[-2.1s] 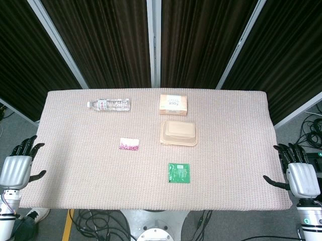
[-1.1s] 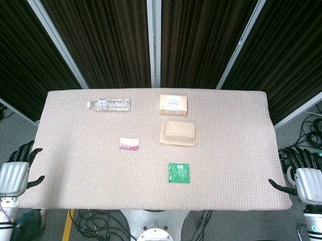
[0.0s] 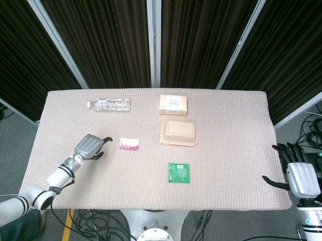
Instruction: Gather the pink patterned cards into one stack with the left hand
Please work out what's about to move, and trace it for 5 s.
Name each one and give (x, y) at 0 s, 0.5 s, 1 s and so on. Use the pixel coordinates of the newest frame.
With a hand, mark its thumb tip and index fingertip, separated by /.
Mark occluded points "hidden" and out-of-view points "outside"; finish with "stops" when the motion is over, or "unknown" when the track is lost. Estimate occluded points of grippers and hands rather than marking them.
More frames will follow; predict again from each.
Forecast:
pink patterned card: (129, 144) (129, 144) (130, 144) (131, 153) (131, 160) stops
pink patterned card: hidden hidden hidden (129, 146) (129, 146) (129, 147) (121, 147) (108, 148) stops
left robot hand: (103, 153)/(112, 140) (113, 149)/(122, 140) (118, 149)/(127, 140) (120, 157)/(129, 148) (121, 158)/(131, 149) (125, 156)/(134, 147) (118, 156)/(126, 147) (105, 156)/(113, 147) (113, 153)/(122, 138) (121, 152)/(127, 137) (124, 151)/(129, 137)

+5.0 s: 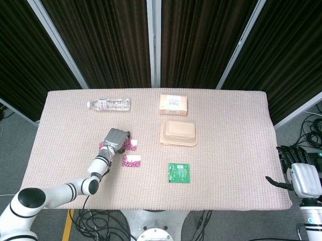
pink patterned card: (128, 144) (128, 144) (128, 149) (127, 157) (131, 160) stops
left robot hand: (124, 151)/(129, 137) (124, 151)/(129, 137) (123, 155)/(128, 141) (122, 164)/(127, 150) (126, 167)/(130, 153) (128, 168)/(131, 154) (128, 168)/(132, 154) (122, 163)/(125, 148) (108, 154)/(110, 139) stops

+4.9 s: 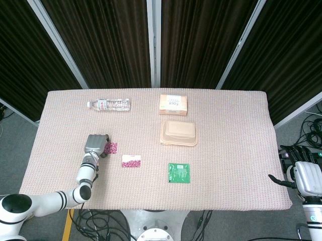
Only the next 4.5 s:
pink patterned card: (108, 148) (111, 148) (124, 154) (131, 159) stops
left robot hand: (107, 155)/(109, 141) (109, 155)/(110, 141) (120, 161)/(123, 147) (128, 166)/(131, 153) (130, 168)/(133, 154) (129, 167)/(132, 154) (129, 168)/(132, 154) (128, 164)/(130, 149) (108, 148)/(109, 130) (61, 146)/(60, 126)

